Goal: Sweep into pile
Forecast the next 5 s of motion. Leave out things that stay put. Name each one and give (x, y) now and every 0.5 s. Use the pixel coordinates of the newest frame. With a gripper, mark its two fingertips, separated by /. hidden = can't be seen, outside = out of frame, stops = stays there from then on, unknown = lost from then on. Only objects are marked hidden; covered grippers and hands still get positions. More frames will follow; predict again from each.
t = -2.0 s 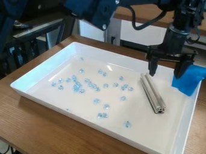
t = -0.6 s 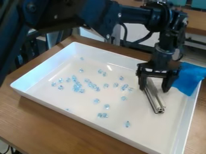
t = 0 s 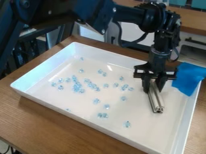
silver aluminum bar: (154, 93) (147, 91) (126, 88) (96, 81) (67, 80) (60, 81) (95, 68) (130, 74) (149, 90) (138, 102) (131, 104)
small blue crystal beads: (92, 88) (91, 88) (89, 86) (82, 86) (65, 87) (54, 90) stops
black robot gripper: (146, 92)/(159, 92) (140, 91)/(153, 91) (120, 88)/(132, 87) (90, 83)/(102, 80) (61, 82)/(73, 79) (55, 83)/(67, 79) (88, 72)/(100, 67) (122, 77)/(135, 72) (141, 91)/(155, 88) (132, 102)/(146, 102) (125, 103)/(138, 105)

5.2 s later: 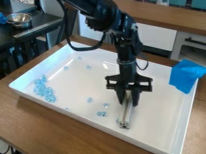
silver aluminum bar: (127, 105) (112, 98) (88, 95) (73, 88) (50, 81) (64, 73) (82, 72) (91, 96) (81, 97) (65, 91) (45, 85)
small blue crystal beads: (53, 90) (52, 88) (50, 87) (49, 84) (38, 80) (39, 83) (39, 85) (39, 85) (39, 85) (38, 84) (34, 83)
black robot gripper: (122, 104)/(135, 106) (106, 94)/(118, 98) (84, 88)/(96, 93) (70, 82)/(81, 88) (48, 74)/(59, 81) (60, 68)/(72, 73) (78, 69)/(91, 72) (87, 92)/(100, 95) (77, 92)/(89, 96) (62, 86)/(73, 91) (42, 79)/(53, 85)

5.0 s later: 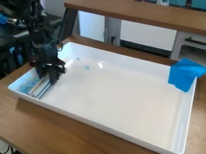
silver aluminum bar: (45, 85) (67, 61) (102, 64) (110, 66) (91, 64) (72, 66) (61, 74) (51, 81) (61, 78) (81, 68) (88, 62)
black robot gripper: (42, 79)/(53, 85) (62, 57)/(74, 58) (96, 66)/(106, 62) (104, 69)/(113, 64) (86, 67)/(96, 62) (67, 70)/(77, 65) (55, 76)/(66, 72) (45, 83)/(57, 79) (56, 81)/(67, 76) (75, 72)/(86, 65) (82, 65)/(92, 59)

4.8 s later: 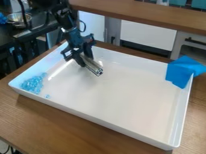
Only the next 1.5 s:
silver aluminum bar: (89, 63) (87, 60) (84, 57) (82, 54)
black robot gripper: (83, 67)/(93, 60) (81, 63)/(90, 57) (78, 59)/(87, 53) (76, 56)/(84, 50)

